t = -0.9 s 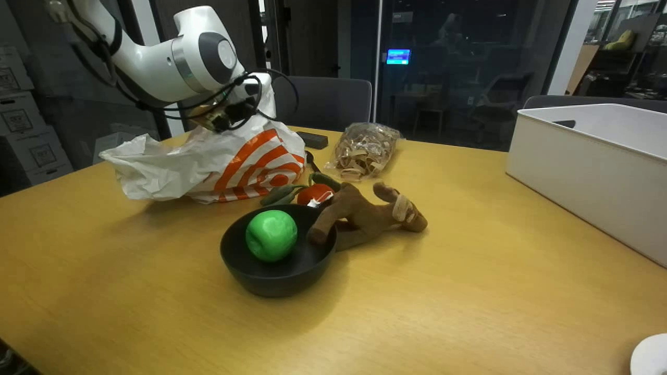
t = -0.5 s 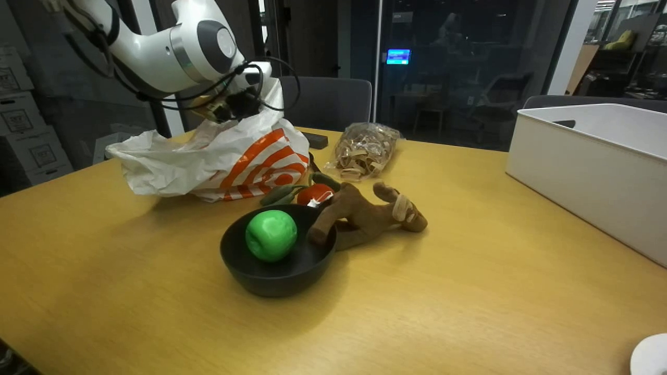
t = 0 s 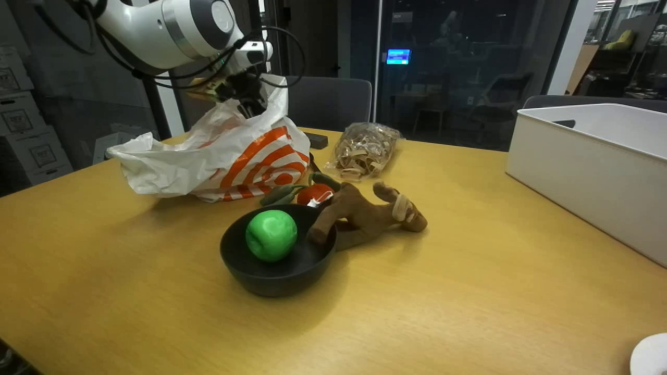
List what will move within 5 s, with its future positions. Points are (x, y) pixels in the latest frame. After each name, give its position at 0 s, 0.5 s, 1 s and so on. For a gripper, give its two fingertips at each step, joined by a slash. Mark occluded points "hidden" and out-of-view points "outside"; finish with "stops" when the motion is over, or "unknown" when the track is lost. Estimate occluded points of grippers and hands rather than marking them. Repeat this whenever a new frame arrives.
gripper: (271, 139)/(270, 139) (270, 145)/(258, 142) (277, 151)/(256, 147) (280, 155)/(260, 152) (277, 158)/(265, 155) (272, 153)/(271, 152) (278, 147)/(270, 145) (292, 147)/(271, 145) (292, 150)/(271, 147) (283, 159)/(262, 154) (276, 159)/(265, 156)

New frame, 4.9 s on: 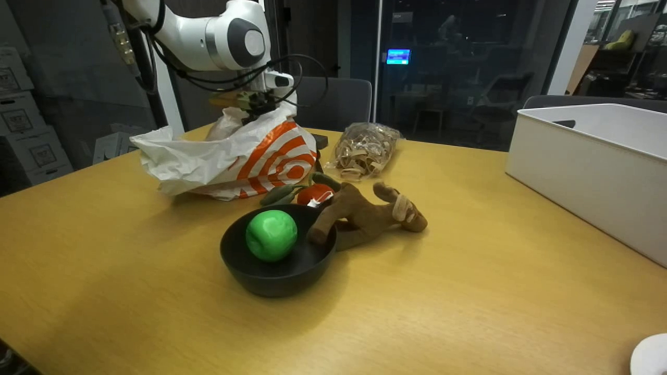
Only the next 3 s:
gripper: (276, 159)/(263, 156) (273, 156)/(272, 156) (278, 137)/(276, 136) (267, 122)/(265, 122) (265, 103)/(265, 103) (259, 102)/(253, 102) (257, 111)/(234, 108)

